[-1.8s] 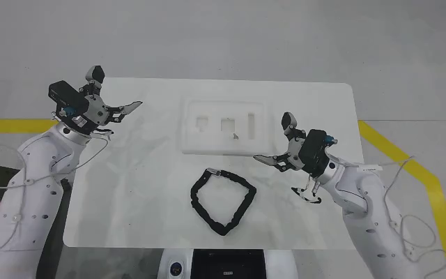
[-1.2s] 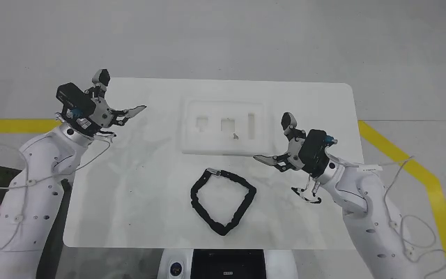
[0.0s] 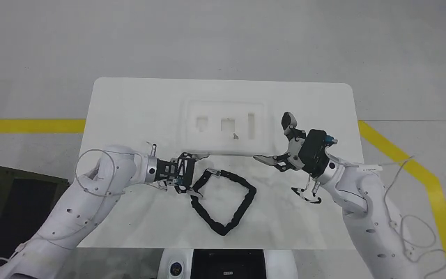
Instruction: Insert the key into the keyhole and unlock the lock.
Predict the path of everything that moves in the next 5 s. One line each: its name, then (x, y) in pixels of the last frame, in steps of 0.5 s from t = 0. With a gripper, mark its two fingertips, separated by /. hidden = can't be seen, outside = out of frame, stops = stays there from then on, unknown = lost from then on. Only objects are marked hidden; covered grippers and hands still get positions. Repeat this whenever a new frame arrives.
black sleeved chain lock: (223, 200) (223, 200) (223, 200) (223, 199) (223, 198) (223, 197) (214, 179) (204, 174) (199, 174) stops
left gripper: (210, 155)/(204, 198) (217, 157)/(208, 198) (220, 166)/(216, 185) (220, 165)/(217, 180) (220, 164)/(218, 175) (220, 163)/(219, 169) (208, 146)/(206, 153) (191, 149)/(190, 156) (182, 149)/(180, 156) stops
right gripper: (287, 112)/(253, 157) (287, 112)/(253, 157) (287, 112)/(253, 157) (287, 112)/(253, 157) (287, 112)/(253, 157) (287, 112)/(253, 157) (287, 112)/(253, 157) (287, 112)/(253, 157) (287, 112)/(253, 157) (264, 117)/(234, 153) (243, 120)/(218, 149)

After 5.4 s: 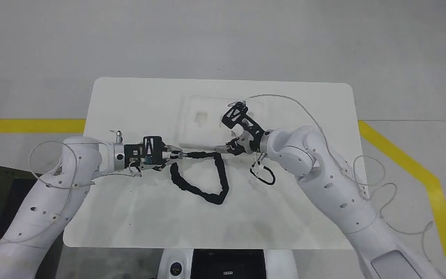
black sleeved chain lock: (199, 174) (199, 174) (199, 174) (199, 174) (201, 173) (203, 172) (206, 173) stops
small metal key: (233, 134) (233, 134) (233, 134) (229, 137) (218, 141) (206, 146) (204, 153) stops
left gripper: (182, 149)/(180, 156) (182, 149)/(180, 156) (182, 149)/(180, 156) (182, 149)/(180, 156) (186, 147)/(186, 153) (192, 144)/(192, 150) (199, 147)/(199, 153) (201, 146)/(201, 153) stops
right gripper: (236, 122)/(214, 148) (235, 125)/(220, 140) (233, 130)/(228, 135) (230, 134)/(229, 137) (222, 139)/(221, 142) (213, 145)/(211, 148) (211, 151)/(209, 154) stops

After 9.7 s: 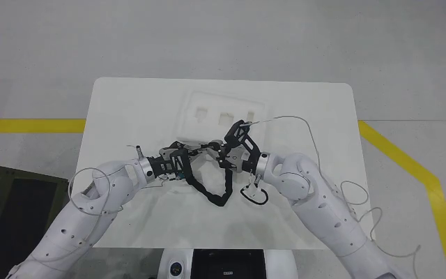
right gripper: (207, 146)/(206, 149) (208, 146)/(206, 149) (209, 143)/(203, 152) (209, 139)/(199, 154) (219, 135)/(202, 157) (219, 141)/(209, 154) (213, 146)/(211, 150) (211, 146)/(209, 149) (214, 142)/(207, 152) stops

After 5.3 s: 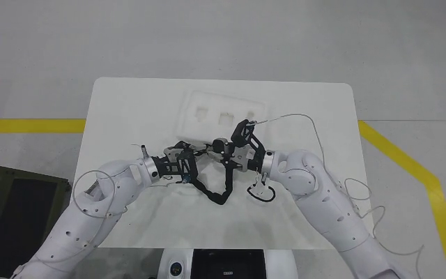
black sleeved chain lock: (209, 172) (209, 172) (209, 172) (209, 171) (207, 171) (204, 172) (201, 173) stops
small metal key: (208, 149) (208, 149) (208, 148) (207, 148) (204, 148) (200, 151) (198, 154) (200, 152) (200, 154) stops
right gripper: (213, 143)/(208, 152) (211, 145)/(208, 149) (214, 143)/(209, 151) (211, 145)/(209, 149) (214, 139)/(207, 159) (219, 133)/(209, 179) (210, 141)/(209, 185) (200, 152)/(206, 177) (198, 156)/(202, 170) (197, 158)/(200, 166) (197, 159)/(198, 163)

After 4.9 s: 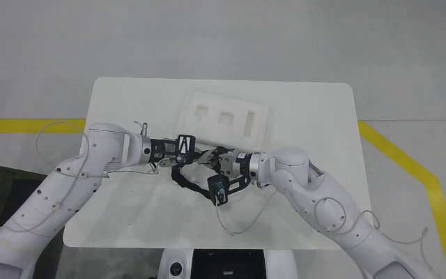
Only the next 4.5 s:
black sleeved chain lock: (200, 174) (199, 174) (198, 173) (193, 166) (188, 161) (185, 159) stops
small metal key: (201, 157) (200, 156) (196, 151) (182, 134) (170, 123) (161, 120) (159, 119) (169, 123) stops
left gripper: (201, 153)/(201, 159) (202, 153)/(201, 159) (197, 147)/(196, 153) (182, 131)/(182, 137) (170, 121)/(171, 126) (160, 118)/(162, 123) (158, 118)/(160, 122) (167, 122)/(168, 127) (147, 103)/(167, 135) (116, 91)/(146, 131)
right gripper: (197, 160)/(199, 163) (196, 158)/(197, 161) (191, 156)/(193, 159) (217, 127)/(205, 159) (243, 110)/(220, 158) (268, 110)/(237, 155) (283, 110)/(247, 153) stops

